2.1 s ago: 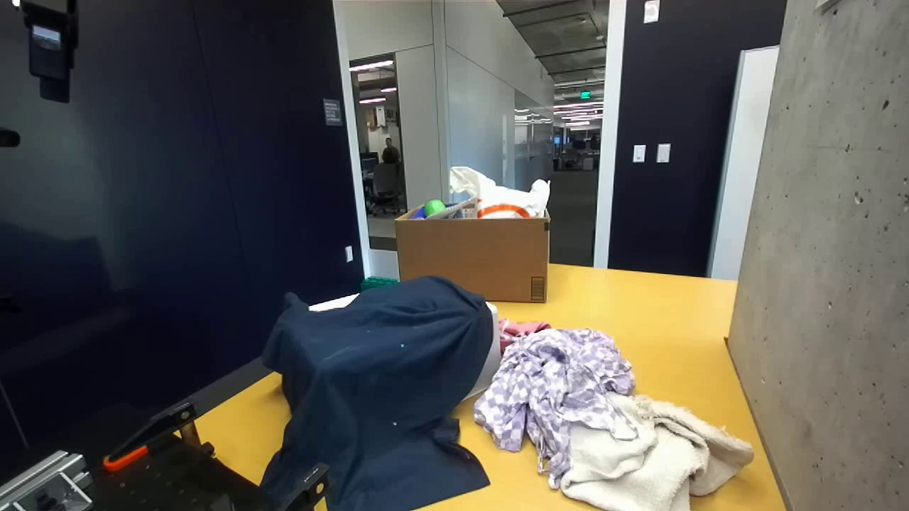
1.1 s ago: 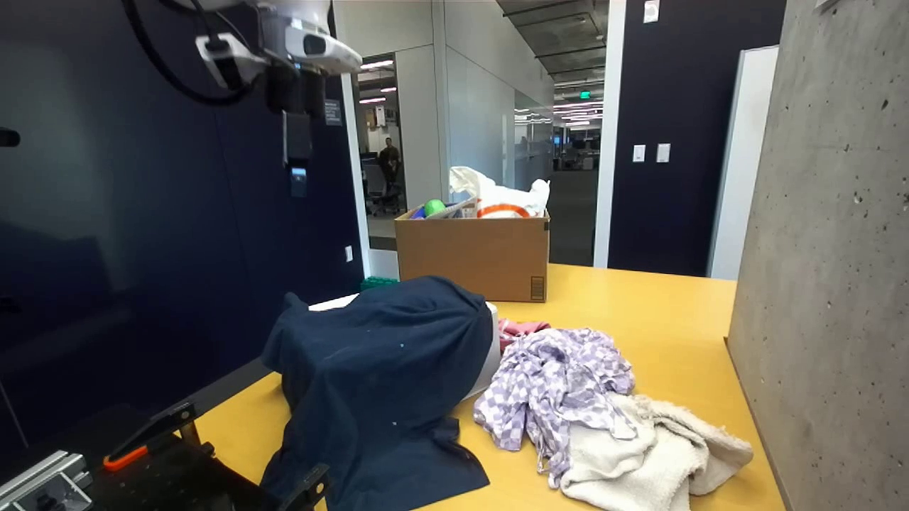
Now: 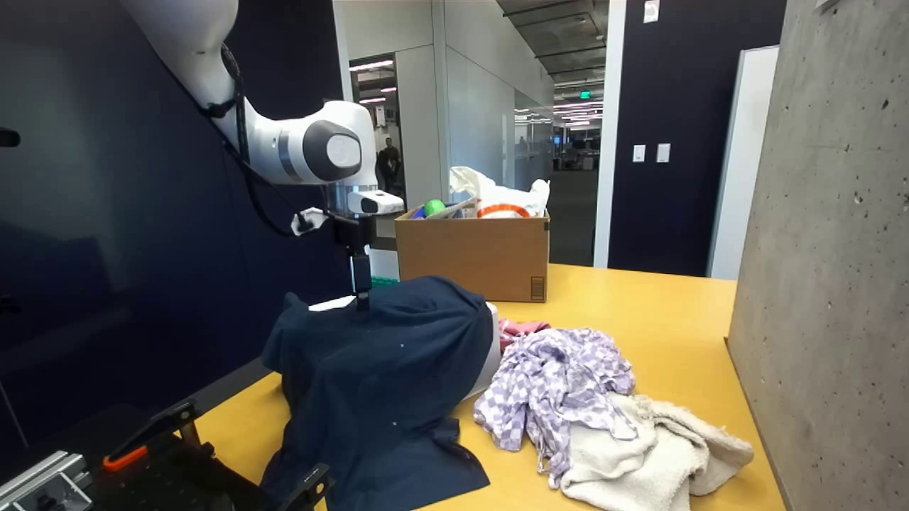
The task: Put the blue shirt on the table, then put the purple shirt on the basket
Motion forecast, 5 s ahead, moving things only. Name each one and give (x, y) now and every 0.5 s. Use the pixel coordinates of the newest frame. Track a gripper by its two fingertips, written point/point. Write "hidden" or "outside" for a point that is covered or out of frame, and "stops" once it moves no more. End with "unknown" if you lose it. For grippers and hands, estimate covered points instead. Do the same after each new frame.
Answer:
dark blue shirt: (381, 390) (381, 390) (381, 390) (384, 382) (430, 322) (498, 279) (566, 311) (576, 395) (564, 449) (566, 458) (567, 456)
gripper: (365, 309)/(359, 295) (372, 322)/(367, 311) (374, 315)/(372, 312) (391, 278)/(391, 277) (436, 178)/(435, 177) (496, 131)/(496, 131) (568, 136)/(568, 136) (579, 218)/(578, 217) (553, 356)/(553, 355) (539, 407)/(539, 406) (538, 351)/(539, 340)

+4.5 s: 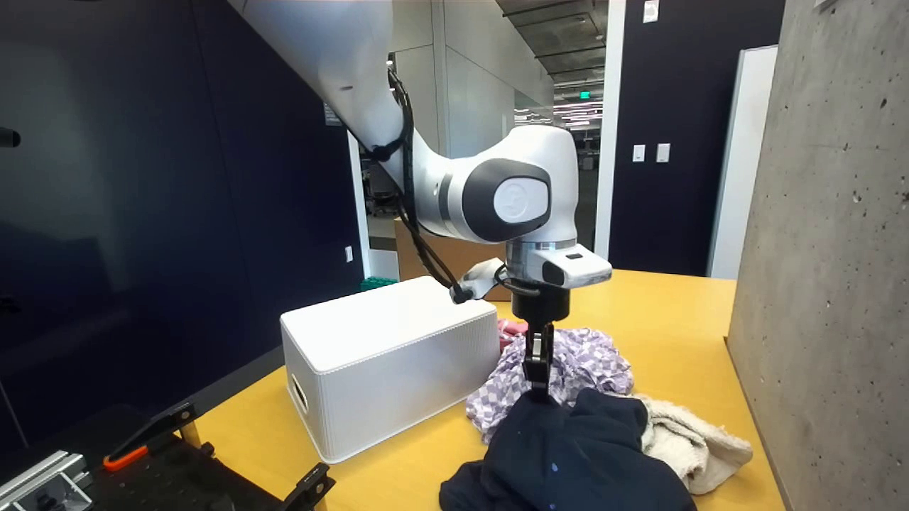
gripper: (540, 403)/(540, 402) (539, 347)/(540, 336) (568, 326)/(567, 303) (538, 336)/(536, 314) (516, 305)/(514, 287) (512, 310)/(508, 292) (518, 324)/(507, 307) (533, 329)/(518, 311) (535, 329)/(520, 310) (535, 338)/(520, 316) (531, 358)/(516, 337)

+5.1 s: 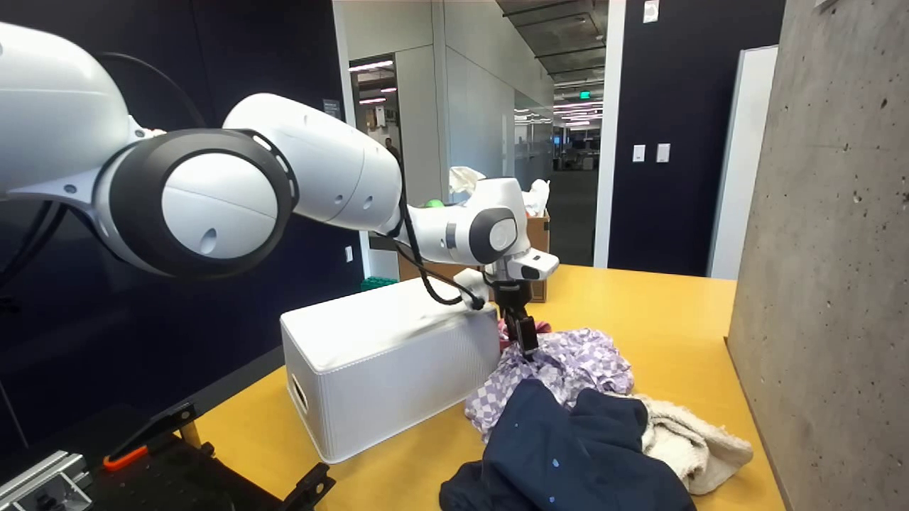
purple checkered shirt: (552, 390) (552, 390) (554, 387) (560, 364) (554, 297) (493, 220) (462, 226) (454, 256) (434, 267) (414, 277) (403, 286)
gripper: (529, 363)/(515, 342) (528, 375)/(519, 361) (530, 378)/(529, 375) (551, 336)/(550, 335) (550, 228)/(549, 228) (495, 141)/(495, 140) (462, 150)/(461, 150) (455, 219)/(454, 219) (412, 248)/(411, 248) (382, 256)/(380, 256) (337, 290)/(333, 290)

